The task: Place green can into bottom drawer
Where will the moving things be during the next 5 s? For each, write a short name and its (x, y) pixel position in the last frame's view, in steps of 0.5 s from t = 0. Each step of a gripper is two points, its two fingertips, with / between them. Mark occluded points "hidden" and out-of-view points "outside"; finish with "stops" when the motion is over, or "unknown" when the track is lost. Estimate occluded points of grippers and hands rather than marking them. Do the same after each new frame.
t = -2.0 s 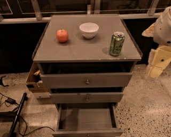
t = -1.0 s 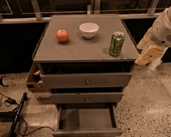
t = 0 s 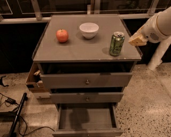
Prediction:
green soda can: (117, 44) (117, 44) (117, 44) (117, 44) (117, 44) (117, 44) (117, 44) (116, 44) (116, 44) (118, 45) (125, 49)
robot gripper: (129, 42)/(131, 39) (129, 42)/(130, 39) (127, 44)/(129, 40) (123, 48)/(126, 40) (118, 56)/(123, 38) (113, 54)/(119, 37) (109, 53)/(115, 37) (108, 49)/(112, 39) (109, 48)/(112, 41) (112, 49)/(114, 41) (119, 53)/(122, 43)

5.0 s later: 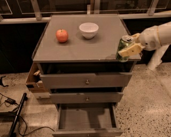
green soda can: (125, 49) (129, 54) (128, 63) (122, 84) (118, 99) (114, 108) (110, 115) (108, 115) (102, 115) (96, 115) (94, 116)
robot gripper: (119, 53)/(122, 43) (125, 59)/(127, 46) (124, 69)/(126, 55) (118, 90)/(120, 77) (114, 104)/(116, 92) (111, 114)/(112, 101) (107, 121)/(107, 108) (105, 121)/(105, 108) (99, 121)/(99, 109) (93, 122)/(93, 110) (91, 122)/(91, 111)

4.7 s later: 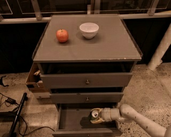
green soda can: (94, 116) (94, 116) (93, 117) (92, 117) (91, 117) (90, 117) (89, 117) stops
robot gripper: (91, 122)/(91, 111) (90, 122)/(91, 112) (90, 123)/(90, 112) (89, 123)/(89, 113) (88, 123)/(88, 113) (87, 123)/(87, 113) (87, 123)/(87, 113) (86, 123)/(87, 113) (86, 123)/(87, 113) (86, 123)/(87, 113) (88, 125)/(88, 109)

